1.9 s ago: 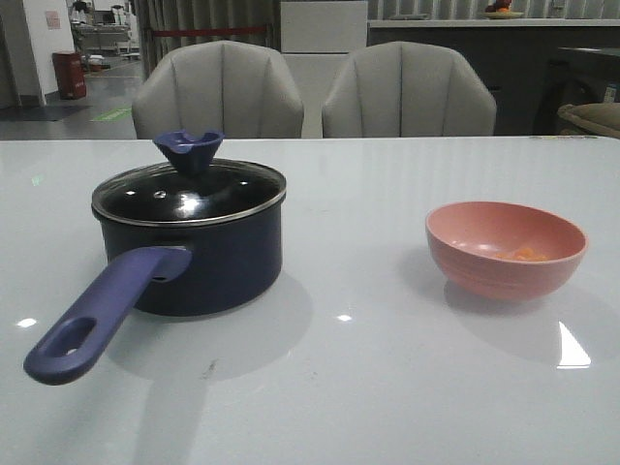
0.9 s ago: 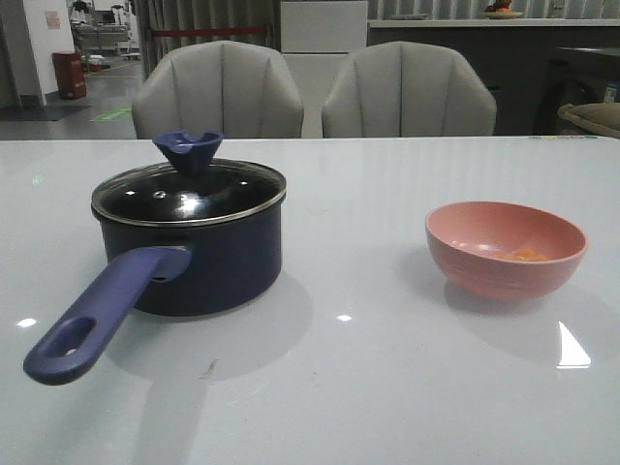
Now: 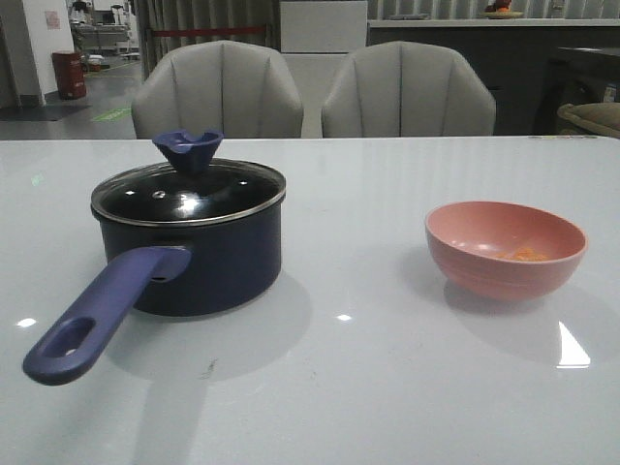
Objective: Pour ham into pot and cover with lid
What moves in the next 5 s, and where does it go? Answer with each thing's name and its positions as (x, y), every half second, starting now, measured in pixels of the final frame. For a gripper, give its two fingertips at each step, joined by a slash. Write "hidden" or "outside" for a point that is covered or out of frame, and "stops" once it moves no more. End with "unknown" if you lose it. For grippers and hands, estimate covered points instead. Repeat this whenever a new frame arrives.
glass lid with blue knob: (189, 187) (189, 187) (189, 187) (189, 187) (189, 187) (189, 187) (189, 187) (190, 183) (192, 170) (162, 155) (54, 109)
left gripper: outside outside outside outside outside outside (142, 131)/(234, 134) (147, 146)/(234, 149) (154, 136)/(235, 139) (130, 120)/(211, 128) (23, 75)/(93, 84)

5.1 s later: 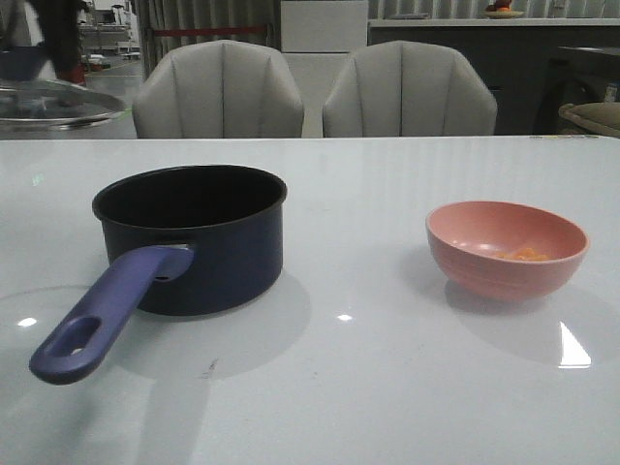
glass lid with blue knob: (31, 99) hidden (8, 282) stops
right gripper: outside outside outside outside outside outside outside outside outside (602, 181)/(618, 190) (536, 236)/(592, 244)

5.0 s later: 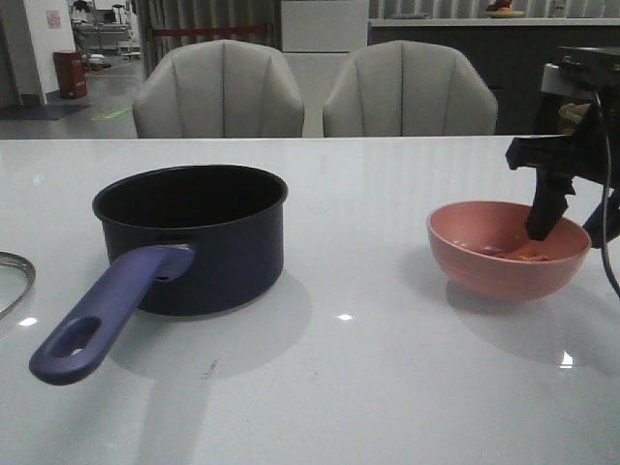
pink bowl: (507, 249) (485, 204) (338, 126) (211, 104) (182, 93) (179, 101) (201, 104) (194, 93) (191, 66) (189, 59) (195, 72)
orange ham slices: (521, 258) hidden hidden (217, 128) (187, 130) (183, 144) (204, 148) (201, 143) (191, 117) (181, 109) (200, 126)
right gripper: (536, 236)/(592, 244) (535, 198)/(559, 202) (390, 114)/(412, 114) (267, 88)/(288, 86) (233, 75)/(254, 72) (219, 84)/(241, 76) (222, 91)/(245, 77) (216, 84)/(240, 71) (238, 45)/(260, 41) (243, 52)/(266, 47) (221, 83)/(244, 74)

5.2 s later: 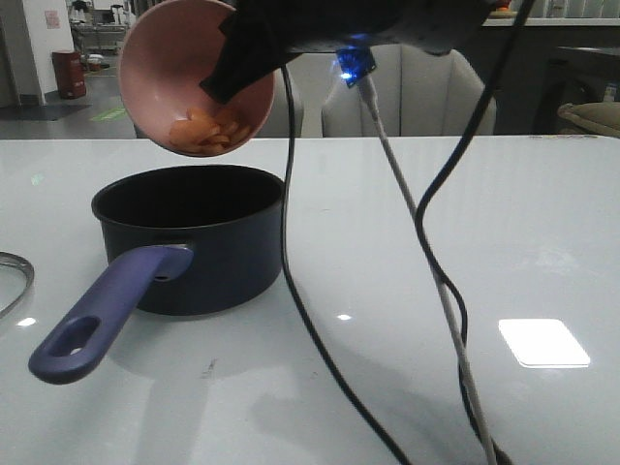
pink bowl: (197, 77) (192, 50) (176, 34) (259, 28) (370, 110) (482, 211) (546, 269) stops
orange ham slices: (207, 132) (204, 157) hidden hidden hidden hidden hidden hidden hidden hidden hidden
right gripper: (212, 95)/(235, 83) (208, 97)/(232, 87) (190, 45)/(213, 34) (311, 6)/(335, 4) (429, 90)/(451, 91) (540, 200)/(558, 204) (586, 222)/(616, 225) (546, 125)/(606, 122) (608, 7)/(618, 10) outside outside

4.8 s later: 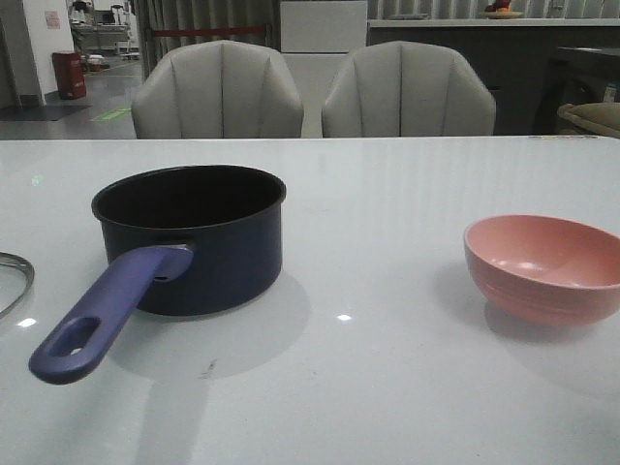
glass lid with blue knob: (12, 283) (12, 283) (12, 283) (12, 283) (12, 283) (12, 268) (12, 250) (12, 232) (72, 134) (142, 132) (171, 164)
left gripper: outside outside outside outside outside outside outside outside (53, 64)/(133, 63) (101, 106)/(177, 109) (135, 138)/(209, 142)

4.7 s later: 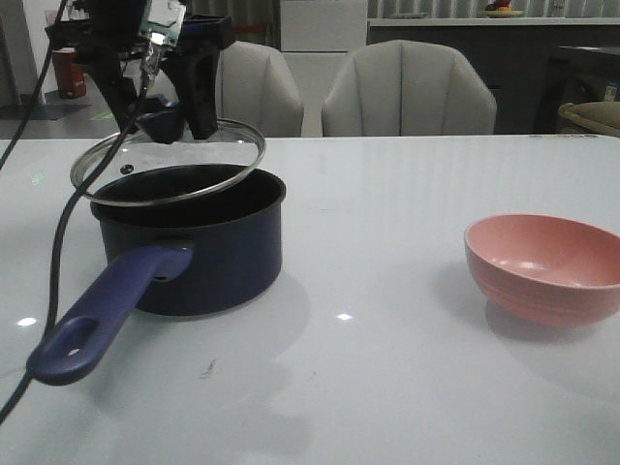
glass lid with blue knob: (168, 158) (174, 168) (180, 178) (186, 188) stops
left gripper: (130, 132)/(203, 137) (139, 141)/(213, 145) (147, 150)/(223, 154) (156, 160)/(232, 163) (132, 76)/(210, 78) outside outside outside outside outside outside

